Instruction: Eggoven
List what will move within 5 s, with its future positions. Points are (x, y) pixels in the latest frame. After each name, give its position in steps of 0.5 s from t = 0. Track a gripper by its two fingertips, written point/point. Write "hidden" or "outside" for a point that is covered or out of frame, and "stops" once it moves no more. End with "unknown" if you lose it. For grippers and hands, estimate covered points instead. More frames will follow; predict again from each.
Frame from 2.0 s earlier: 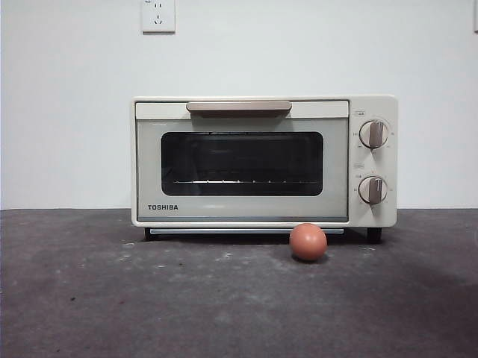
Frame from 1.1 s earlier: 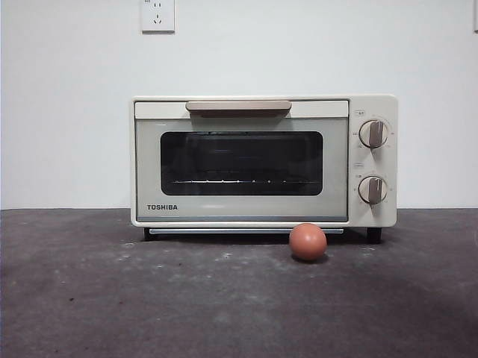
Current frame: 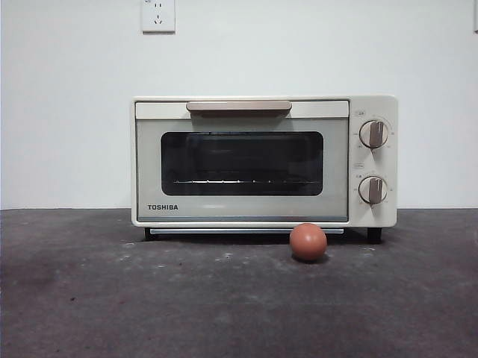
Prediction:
brown egg: (308, 242) (308, 242) (308, 242) (308, 242) (310, 241) (322, 210) (357, 67) (420, 10) hidden hidden hidden
left gripper: outside outside outside outside outside outside (114, 42)/(118, 35) (193, 72)/(197, 67) (214, 98)/(218, 95) (227, 103)/(232, 99) (267, 130)/(272, 125)
right gripper: outside (370, 76)/(419, 117) (287, 184)/(340, 199) (276, 229)/(327, 236) (282, 250)/(328, 253) (295, 220)/(336, 221) (323, 76)/(369, 82) (392, 12)/(429, 18) outside outside outside

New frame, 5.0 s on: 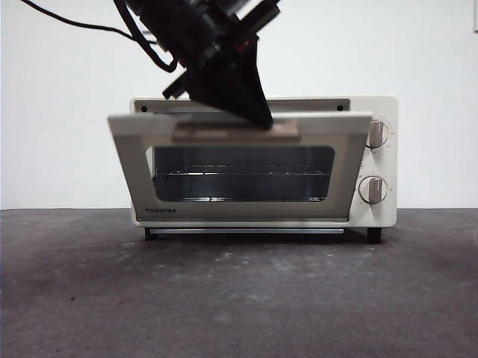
brown egg: hidden (427, 2) (328, 76) (290, 155) (283, 173) stops
oven door with glass window: (240, 166) (238, 234) stops
left gripper: (267, 129)/(272, 124) (268, 147)/(275, 142) outside outside outside outside outside (40, 62)/(45, 55) (68, 141)/(73, 135) (92, 224)/(97, 218) (107, 252)/(112, 246)
right gripper: outside (393, 2)/(431, 14) (296, 85)/(339, 92) (266, 162)/(304, 162) (261, 179)/(297, 181) (258, 178)/(296, 181) (263, 149)/(306, 156) (295, 54)/(336, 69) outside outside outside

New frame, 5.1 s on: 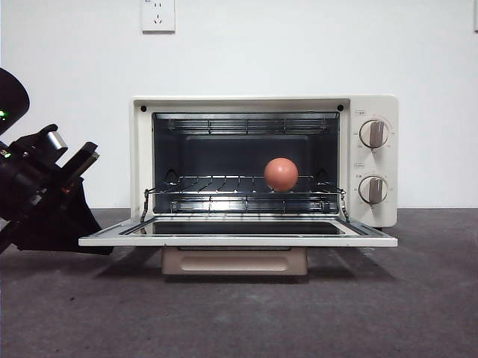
oven door with glass window: (239, 236) (240, 233) (240, 192) (242, 161) stops
left gripper: (109, 254)/(114, 248) (117, 257)/(121, 250) (128, 204)/(131, 198) (139, 145)/(140, 140) (143, 124)/(145, 118) (125, 97)/(128, 90) (94, 56)/(99, 47) (81, 48)/(87, 39) (61, 44)/(67, 35) (27, 34)/(33, 25) outside
right gripper: outside outside outside outside outside outside (380, 55)/(402, 66) (377, 65)/(383, 69) (376, 62)/(383, 67) stops

